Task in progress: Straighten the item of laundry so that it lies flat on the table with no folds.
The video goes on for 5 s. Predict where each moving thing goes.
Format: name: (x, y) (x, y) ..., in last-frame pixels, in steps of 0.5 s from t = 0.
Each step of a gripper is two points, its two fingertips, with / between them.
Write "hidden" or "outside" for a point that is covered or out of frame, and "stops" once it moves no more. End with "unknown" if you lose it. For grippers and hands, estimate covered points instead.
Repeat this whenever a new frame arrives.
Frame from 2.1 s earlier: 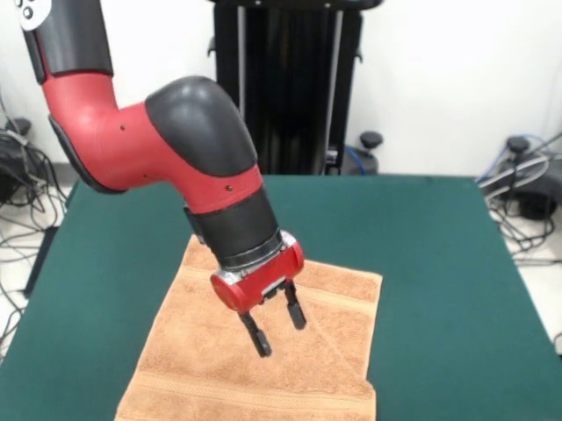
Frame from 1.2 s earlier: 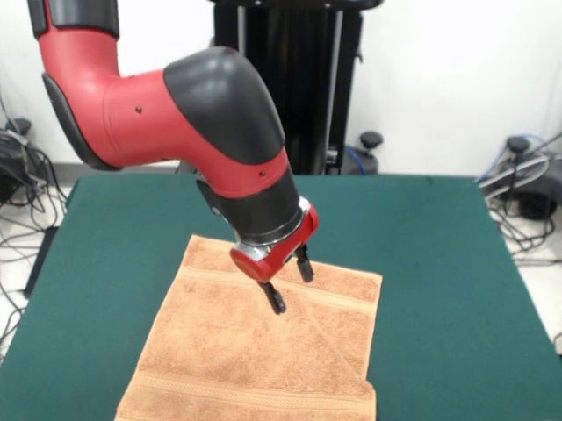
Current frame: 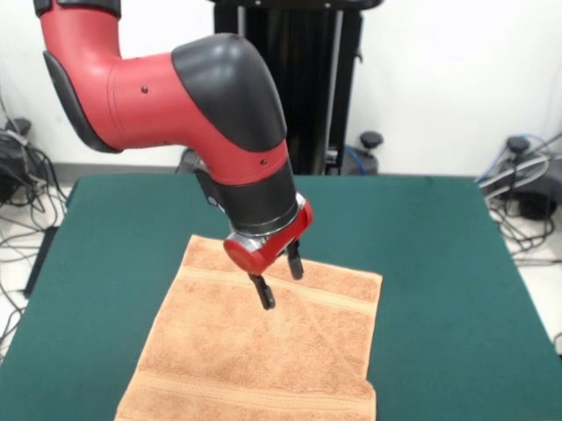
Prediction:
gripper: (299, 277)/(280, 299) (300, 283)/(282, 305) (314, 275)/(296, 295) (330, 263)/(315, 283) (338, 259)/(323, 278) (348, 258)/(333, 276) (353, 260)/(339, 277) (371, 256)/(357, 274) (362, 255)/(348, 272) (355, 252)/(342, 269) (357, 253)/(344, 270)

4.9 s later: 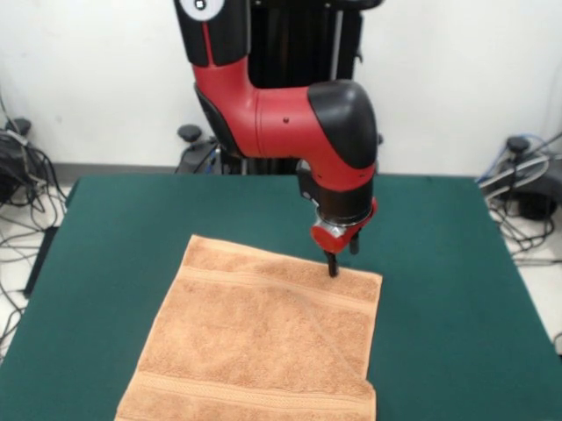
gripper: (356, 252)/(343, 269) (360, 254)/(346, 271) (363, 258)/(351, 275) (364, 269)/(351, 285) (364, 272)/(351, 287) (363, 272)/(351, 287) (363, 272)/(351, 288) (363, 272)/(351, 288) (363, 272)/(351, 288) (353, 284)/(353, 284) (353, 284)/(353, 284)

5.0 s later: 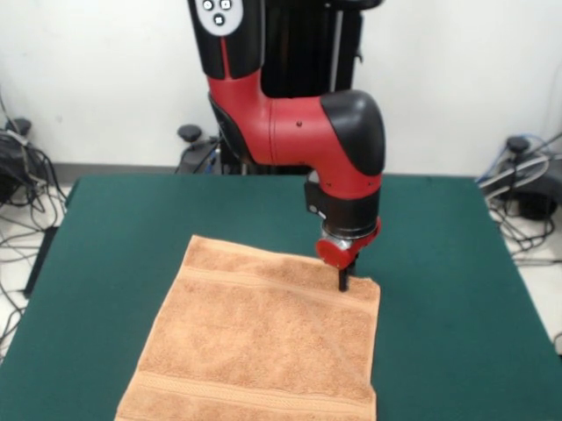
peach towel: (262, 348) (262, 348) (261, 347) (259, 345) (258, 342) (257, 338) (257, 335) (264, 329) (270, 322) (272, 319) (272, 317)
gripper: (353, 284)/(353, 284) (353, 284)/(353, 284) (352, 282)/(352, 282) (346, 273)/(346, 273) (340, 266)/(340, 266) (337, 257)/(337, 257) (332, 253)/(332, 253) (335, 246)/(335, 246) (340, 238)/(340, 238) (341, 236)/(341, 236) (342, 231)/(342, 231)

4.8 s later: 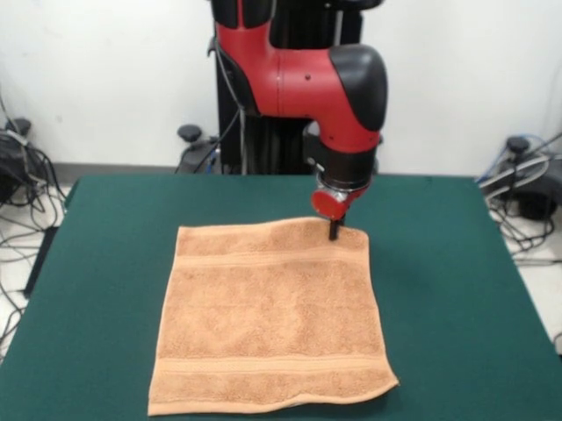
gripper: (341, 233)/(341, 233) (342, 230)/(342, 230) (342, 230)/(342, 230) (344, 227)/(339, 233) (348, 217)/(337, 232) (343, 208)/(331, 223) (319, 170)/(303, 185) (280, 175)/(259, 188) (250, 201)/(225, 212) (250, 223)/(225, 234) (257, 228)/(232, 239)

